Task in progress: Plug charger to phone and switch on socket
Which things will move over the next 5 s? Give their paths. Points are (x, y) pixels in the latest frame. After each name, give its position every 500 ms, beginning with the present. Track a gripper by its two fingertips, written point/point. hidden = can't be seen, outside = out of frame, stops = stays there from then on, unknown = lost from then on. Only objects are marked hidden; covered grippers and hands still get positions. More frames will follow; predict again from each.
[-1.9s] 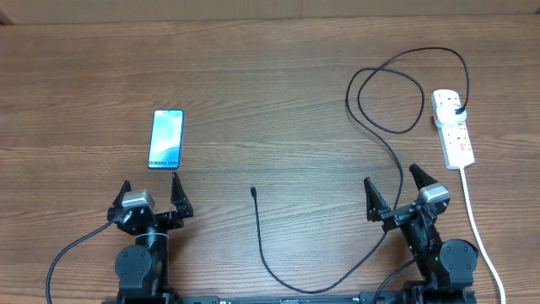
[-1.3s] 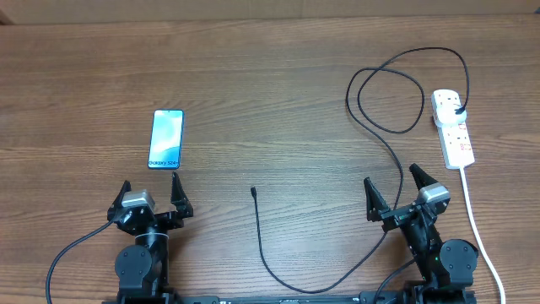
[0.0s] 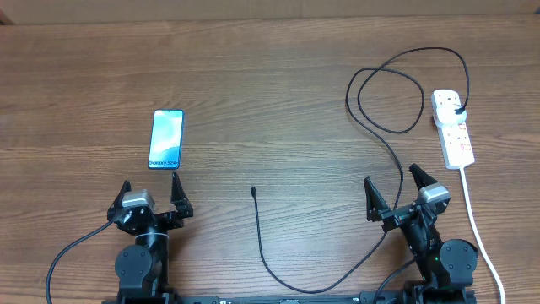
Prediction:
robot's left gripper: (131, 183)/(175, 174) (131, 183)/(175, 174) (131, 183)/(175, 174) (131, 183)/(175, 174) (130, 178)/(175, 171) (122, 175)/(171, 170) (112, 152)/(165, 147) (118, 134)/(170, 130) (135, 117)/(182, 114) (147, 125)/(188, 124) (150, 138)/(188, 136)
robot's right gripper: (369, 180)/(411, 166) (369, 180)/(411, 166) (369, 180)/(411, 166) (369, 180)/(411, 166) (369, 180)/(411, 166) (370, 178)/(412, 164) (375, 167)/(419, 154) (378, 153)/(422, 144) (369, 145)/(409, 143) (357, 146)/(392, 142) (357, 146)/(392, 143)

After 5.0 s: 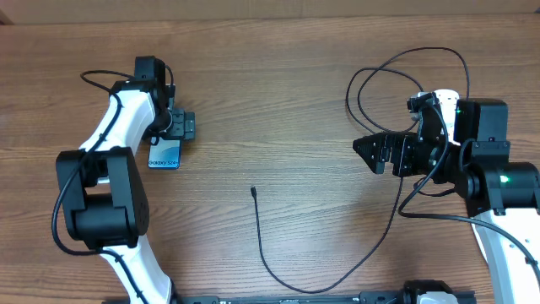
robot's left gripper: (150, 138)/(188, 136) (148, 138)/(185, 136) (147, 137)/(185, 135) (148, 139)/(185, 137) (148, 142)/(185, 140) (149, 148)/(187, 146) (150, 135)/(187, 133) (153, 134)/(189, 132) (156, 138)/(189, 135) (156, 150)/(190, 147) (156, 148)/(189, 145)

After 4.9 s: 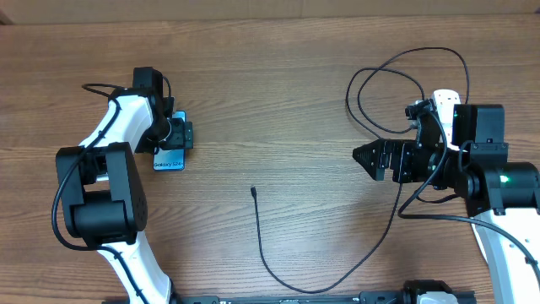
blue-screen Galaxy smartphone: (170, 140) (171, 140) (174, 149) (180, 153) (189, 152) (189, 150) (183, 148) (193, 140) (209, 129) (219, 123) (227, 118)
robot's left gripper: (156, 151)/(189, 147) (158, 143)/(188, 141) (159, 149)/(186, 145) (173, 155)/(197, 143) (181, 157)/(202, 139) (178, 159)/(197, 139) (172, 159)/(192, 139) (178, 146)/(197, 124) (207, 141)/(220, 115) (223, 131)/(231, 102) (226, 129)/(232, 99)

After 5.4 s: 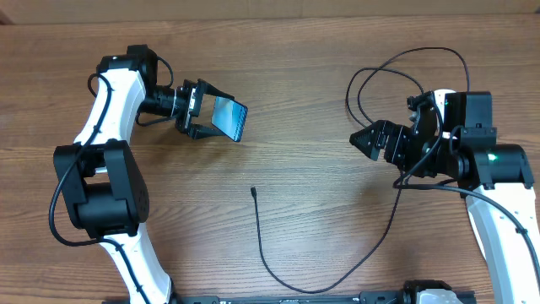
blue-screen Galaxy smartphone: (227, 118) (239, 120) (250, 122) (257, 123) (258, 124) (267, 120) (290, 101) (301, 75) (290, 68) (287, 67) (285, 67)
robot's left gripper: (226, 129)/(232, 99) (234, 131)/(242, 101) (253, 135)/(263, 106) (256, 136)/(266, 106) (255, 136)/(266, 107) (256, 135)/(266, 107) (260, 121)/(269, 98) (271, 88)/(275, 70) (282, 81)/(285, 60) (286, 77)/(288, 64) (292, 63)/(292, 63)
robot's right gripper: (353, 140)/(384, 152) (308, 125)/(337, 135) (260, 133)/(287, 142) (263, 129)/(279, 135) (263, 127)/(275, 133) (269, 126)/(270, 126) (298, 107)/(298, 107) (306, 76)/(306, 76) (294, 72)/(294, 72) (291, 74)/(291, 74) (288, 74)/(288, 74)

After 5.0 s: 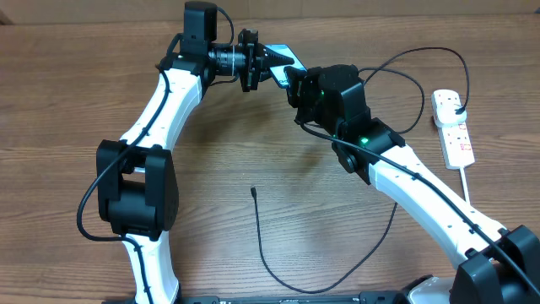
blue-screen Galaxy smartphone: (285, 67) (286, 65) (272, 61) (266, 59) (264, 58) (263, 58) (255, 57) (243, 57) (230, 57) (225, 57) (225, 57)
robot's left gripper: (292, 63)/(292, 63) (291, 59)/(291, 58) (279, 54)/(279, 53) (273, 54)/(273, 53) (272, 54)/(272, 53) (269, 53)/(269, 53) (266, 54)/(266, 54) (255, 59)/(255, 58) (232, 53)/(232, 53) stops
robot's right gripper: (288, 74)/(288, 74) (288, 71)/(287, 76) (287, 71)/(287, 83) (303, 66)/(307, 87) (307, 75)/(315, 97) (302, 88)/(320, 106) (306, 121)/(330, 136) (306, 151)/(333, 163) (286, 178)/(313, 186) (253, 203)/(275, 207) (248, 206)/(265, 208)

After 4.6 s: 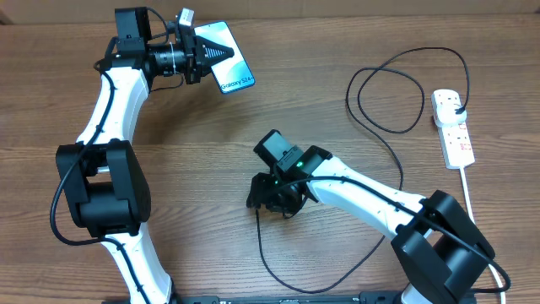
blue-screen Galaxy smartphone: (225, 57) (225, 57) (225, 60) (225, 61) (246, 66) (252, 68) (257, 69) (261, 71) (265, 72) stops
black charger cable plug: (254, 193) (254, 193) (254, 193) (256, 182) (243, 144) (257, 127) (267, 119) (270, 118) (272, 118) stops
robot's left gripper: (232, 53)/(232, 53) (232, 53)/(232, 53) (232, 56)/(232, 55) (233, 56)/(233, 56) (253, 61)/(253, 61) (261, 63)/(261, 63) (266, 65)/(266, 65) (274, 68)/(274, 68) stops
robot's right gripper: (250, 204)/(271, 207) (247, 206)/(263, 208) (245, 203)/(259, 204) (257, 197)/(257, 197) (246, 160)/(246, 160) (265, 137)/(265, 137) (267, 135)/(267, 135) (271, 135)/(271, 135) stops

